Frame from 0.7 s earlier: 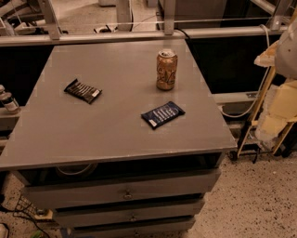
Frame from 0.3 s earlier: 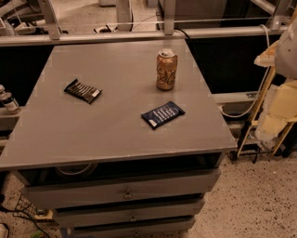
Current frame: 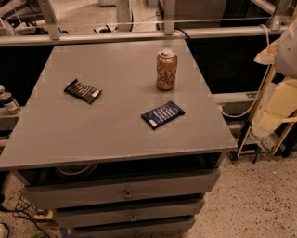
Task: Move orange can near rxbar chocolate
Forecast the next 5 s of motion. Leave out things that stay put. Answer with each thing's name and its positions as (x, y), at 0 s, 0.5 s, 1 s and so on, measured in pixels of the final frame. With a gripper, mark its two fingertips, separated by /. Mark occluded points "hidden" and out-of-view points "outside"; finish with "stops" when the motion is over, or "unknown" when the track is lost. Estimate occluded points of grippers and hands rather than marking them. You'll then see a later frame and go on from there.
orange can: (167, 70) (167, 70) (167, 70) (167, 70) (167, 70) (167, 70) (167, 70) (166, 69) (165, 66) (164, 56) (152, 58)
robot gripper with yellow fingers: (258, 133)/(255, 125) (241, 117)/(240, 110) (224, 104)/(225, 97) (209, 93)/(210, 86) (188, 83)/(190, 77) (168, 77)/(171, 71) (155, 77)/(160, 69) (154, 73)/(159, 66) (154, 67)/(158, 62) (154, 58)/(158, 53) (142, 59)/(147, 54)

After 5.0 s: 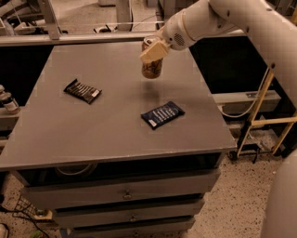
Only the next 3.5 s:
orange can: (152, 58) (123, 60) (109, 65) (105, 69) stops
robot gripper with yellow fingers: (142, 59)/(147, 54) (113, 63)/(117, 57) (99, 67)/(103, 61) (94, 71)/(99, 65) (94, 71)/(100, 65) (95, 75)/(100, 66) (97, 78)/(100, 67) (97, 80)/(100, 68)

